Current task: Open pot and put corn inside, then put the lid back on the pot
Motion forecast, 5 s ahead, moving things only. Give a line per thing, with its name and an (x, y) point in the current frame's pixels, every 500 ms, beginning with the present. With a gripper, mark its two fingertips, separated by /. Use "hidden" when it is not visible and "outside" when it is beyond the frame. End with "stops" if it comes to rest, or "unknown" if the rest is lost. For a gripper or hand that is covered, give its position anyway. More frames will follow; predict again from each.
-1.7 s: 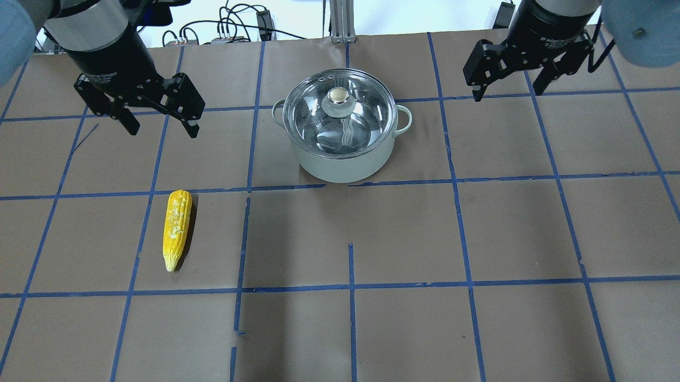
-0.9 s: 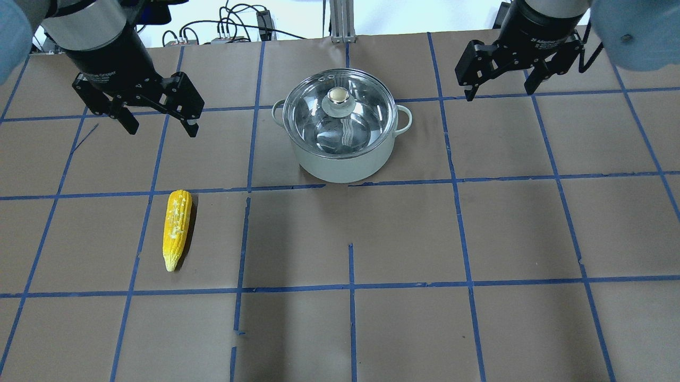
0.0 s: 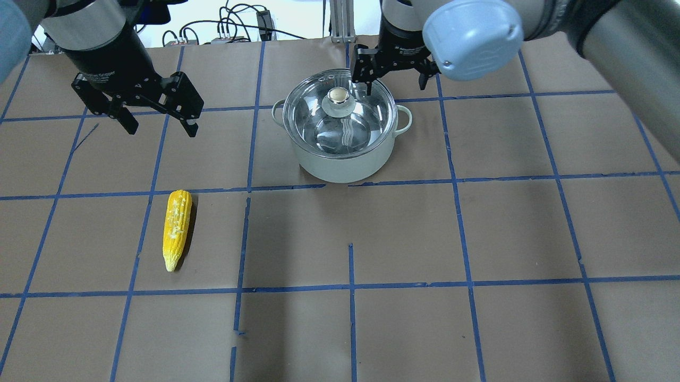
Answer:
robot's right gripper: (371, 93)/(420, 87) (328, 101)/(371, 95) (322, 108)/(363, 101) (322, 113)/(363, 107) (324, 114)/(358, 109) (334, 114)/(347, 111) (339, 112)/(342, 111) (318, 97)/(351, 93) (315, 95)/(356, 89) (321, 95)/(361, 88) (324, 95)/(361, 89)

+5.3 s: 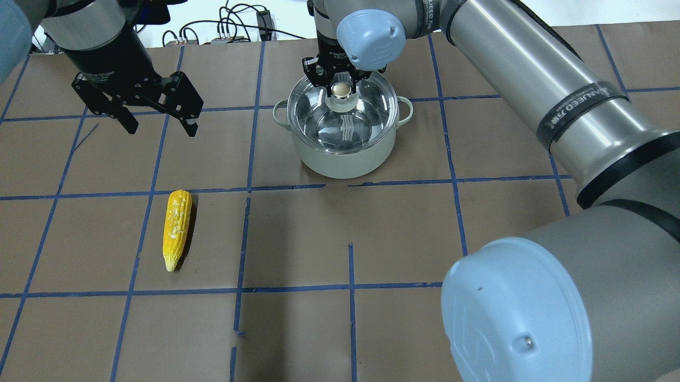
glass pot lid: (342, 106) (371, 87) (400, 68) (433, 50) (474, 44) (488, 44) (488, 44) (488, 42) stops
yellow corn cob: (176, 229) (176, 229) (176, 229) (176, 229) (176, 229) (176, 229) (178, 223) (180, 211) (183, 198) (229, 150) (303, 113)
robot's left gripper: (137, 129)/(192, 131) (137, 129)/(192, 132) (136, 129)/(191, 131) (137, 131)/(191, 134) (142, 145)/(186, 148) (149, 180)/(187, 182) (159, 206)/(194, 208) (166, 209)/(186, 210) (171, 187)/(183, 188) (216, 131)/(226, 129) (308, 89)/(319, 86)
robot's right gripper: (330, 95)/(354, 92) (333, 93)/(355, 90) (354, 64)/(376, 59) (425, 29)/(449, 25) (473, 20)/(496, 18) (481, 23)/(504, 21) (480, 22)/(503, 21) (481, 18)/(505, 16) stops

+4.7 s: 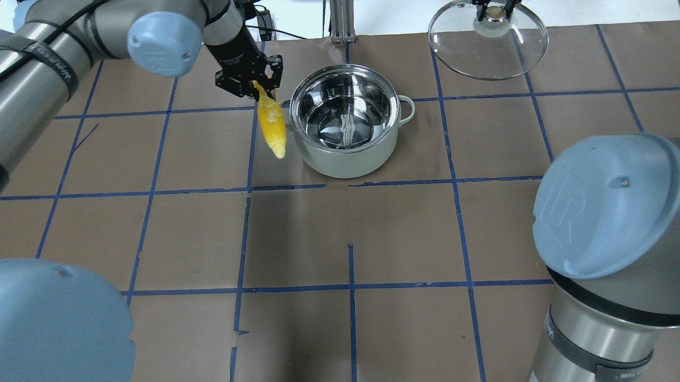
glass pot lid: (489, 39) (488, 38) (487, 37) (483, 37) (464, 42) (428, 52) (383, 70) (356, 93) (346, 105) stops
yellow corn cob: (271, 121) (335, 106) (345, 106) (346, 113) stops
robot's left gripper: (260, 102)/(270, 100) (329, 86)/(340, 83) (332, 82)/(342, 81) (322, 86)/(351, 83) (283, 71)/(324, 68) (189, 75)/(238, 74) (134, 103)/(190, 101) (134, 105)/(189, 103) (137, 117)/(192, 116) stops
robot's right gripper: (481, 17)/(505, 15) (481, 15)/(504, 13) (480, 14)/(503, 12) (476, 15)/(499, 12) (457, 20)/(481, 18) (419, 32)/(442, 30) (371, 50)/(394, 47) (338, 83)/(360, 80) (333, 93)/(355, 90) stops

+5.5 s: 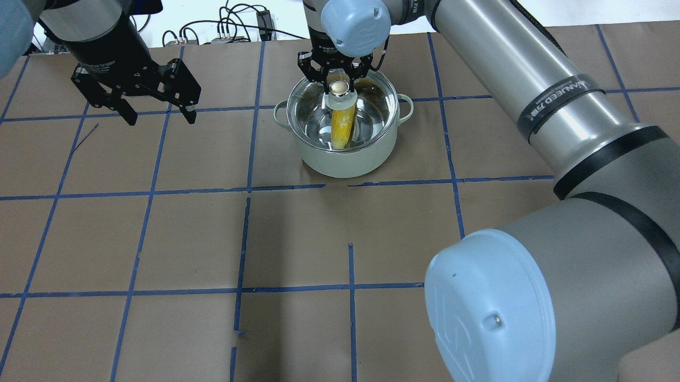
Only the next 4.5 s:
robot's right gripper: (330, 93)/(352, 91) (330, 93)/(353, 91) (335, 69)/(377, 67) (385, 32)/(431, 27) (444, 34)/(494, 33) (445, 77)/(500, 73) (454, 98)/(510, 91) (454, 93)/(510, 86) (453, 89)/(509, 82) (455, 85)/(511, 77)

